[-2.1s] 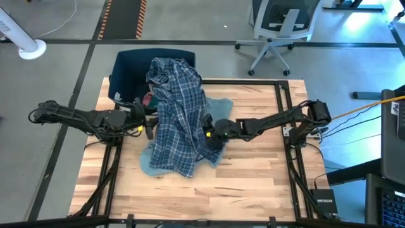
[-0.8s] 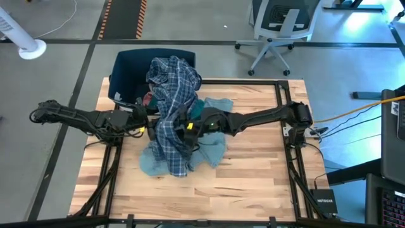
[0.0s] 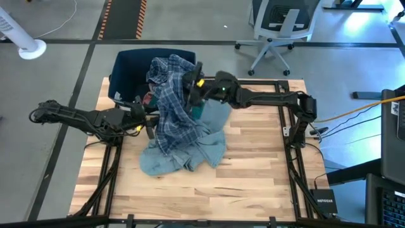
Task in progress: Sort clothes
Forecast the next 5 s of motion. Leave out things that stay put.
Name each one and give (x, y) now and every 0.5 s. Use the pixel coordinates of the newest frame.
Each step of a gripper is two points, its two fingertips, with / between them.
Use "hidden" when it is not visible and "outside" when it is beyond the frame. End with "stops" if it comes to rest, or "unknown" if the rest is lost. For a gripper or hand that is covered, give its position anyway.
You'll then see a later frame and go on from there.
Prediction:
navy plaid shirt: (175, 104) (168, 101) (163, 95) (163, 94) (163, 93) (164, 93) (165, 93) (166, 93) (165, 93) (162, 92) (159, 89)
robot's left gripper: (164, 107)/(167, 114) (154, 95)/(158, 101) (134, 80)/(139, 86) (139, 84)/(144, 90) (136, 83)/(142, 88) (141, 86)/(146, 93) (142, 88)/(147, 94) (142, 88)/(147, 94) (143, 89)/(148, 95) (140, 83)/(145, 89) (130, 65)/(137, 69)
robot's right gripper: (171, 86)/(173, 76) (159, 76)/(159, 66) (165, 86)/(164, 77) (169, 81)/(169, 80) (184, 76)/(183, 62) (169, 78)/(168, 63) (199, 92)/(194, 79) (191, 89)/(188, 77) (177, 86)/(175, 73) (191, 84)/(189, 70) (209, 117)/(204, 104)

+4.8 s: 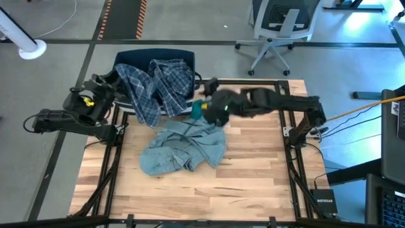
navy plaid shirt: (158, 89) (161, 83) stops
robot's left gripper: (123, 67)/(129, 71) (132, 47)/(141, 50) (138, 27)/(147, 30) (145, 50)/(151, 54) (154, 68)/(159, 72) (170, 86)/(173, 92) (161, 77)/(166, 81) (155, 69)/(160, 75) (172, 119)/(173, 127) (170, 131)/(170, 139) (170, 130)/(171, 138)
robot's right gripper: (203, 105)/(199, 92) (219, 129)/(214, 117) (229, 133)/(225, 124) (230, 138)/(230, 128) (226, 138)/(227, 129) (226, 138)/(227, 129) (227, 139)/(228, 130) (228, 139)/(228, 130) (228, 139)/(228, 130) (228, 140)/(228, 131) (225, 152)/(225, 142)

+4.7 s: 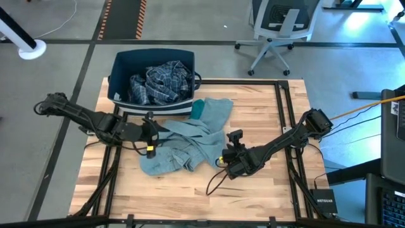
light blue denim garment: (188, 139) (188, 139) (188, 139) (188, 139) (188, 139) (188, 139) (189, 141) (191, 145) (193, 150) (194, 155) (194, 156)
robot's left gripper: (170, 131)/(170, 138) (170, 130)/(171, 138) (170, 130)/(171, 137) (170, 130)/(171, 137) (169, 130)/(170, 137) (163, 130)/(165, 137) (160, 135)/(162, 141) (161, 143)/(163, 149) (171, 152)/(172, 158) (174, 167)/(173, 173) (172, 148)/(172, 155)
robot's right gripper: (228, 144)/(227, 134) (223, 157)/(222, 145) (216, 159)/(216, 148) (216, 160)/(216, 148) (216, 160)/(216, 148) (213, 157)/(214, 146) (214, 157)/(212, 146) (221, 155)/(219, 144) (223, 150)/(221, 139) (222, 152)/(220, 140) (214, 159)/(212, 147)

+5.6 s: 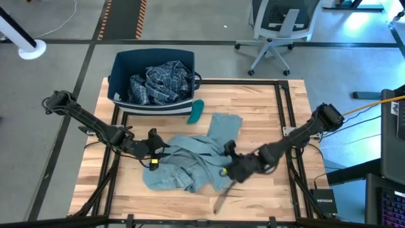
light blue denim garment: (194, 156) (194, 156) (195, 156) (197, 156) (201, 157) (203, 157) (204, 157) (205, 153) (204, 146) (204, 133) (203, 121)
robot's left gripper: (170, 147)/(171, 154) (171, 149)/(172, 156) (172, 151)/(173, 157) (180, 153)/(181, 159) (189, 151)/(190, 157) (198, 149)/(199, 155) (202, 149)/(203, 156) (201, 151)/(202, 157) (186, 141)/(188, 149) (176, 137)/(178, 144) (167, 124)/(169, 132)
robot's right gripper: (223, 166)/(219, 154) (241, 176)/(236, 167) (227, 171)/(223, 165) (215, 170)/(210, 164) (208, 168)/(203, 163) (204, 169)/(198, 165) (203, 167)/(197, 162) (200, 164)/(199, 163) (205, 153)/(204, 152) (207, 140)/(207, 139) (211, 114)/(211, 113)

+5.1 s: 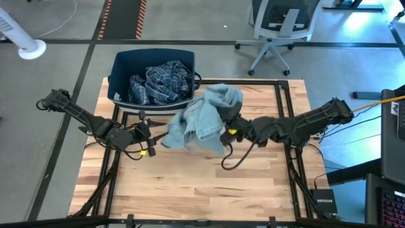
light blue denim garment: (203, 118) (202, 92) (171, 61) (170, 72) (169, 74) (169, 76) (168, 78) (166, 79) (160, 79) stops
robot's left gripper: (167, 124)/(169, 132) (163, 108)/(167, 117) (144, 78)/(152, 84) (133, 68)/(142, 72) (127, 68)/(136, 71) (136, 73)/(144, 76) (165, 93)/(169, 101) (168, 99)/(171, 107) (168, 101)/(171, 109) stops
robot's right gripper: (210, 109)/(211, 108) (206, 73)/(207, 71) (172, 37)/(173, 35) (168, 43)/(168, 40) (173, 56)/(174, 48) (183, 42)/(187, 27) (184, 69)/(182, 54) (198, 70)/(195, 56) (167, 76)/(164, 63) (210, 82)/(205, 69) (218, 99)/(214, 88)

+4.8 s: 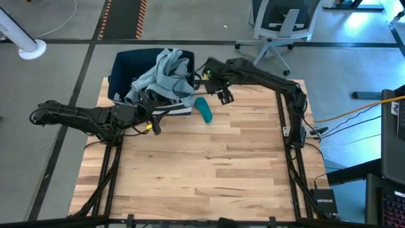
teal sock: (204, 110) (204, 110) (204, 110) (204, 109) (210, 105) (207, 87) (186, 70) (162, 61) (153, 65) stops
robot's left gripper: (167, 102)/(170, 109) (166, 103)/(170, 110) (166, 102)/(170, 109) (166, 102)/(170, 109) (166, 103)/(170, 110) (166, 103)/(169, 110) (165, 95)/(169, 102) (141, 75)/(145, 82) (134, 75)/(138, 82) (143, 82)/(147, 89) (159, 78)/(164, 84)
robot's right gripper: (218, 92)/(215, 81) (216, 108)/(212, 98) (213, 123)/(210, 113) (210, 120)/(209, 116) (215, 108)/(215, 107) (211, 78)/(211, 78) (193, 58)/(194, 57) (162, 44)/(163, 43) (154, 55)/(154, 54) (171, 73)/(169, 61) (197, 72)/(196, 58)

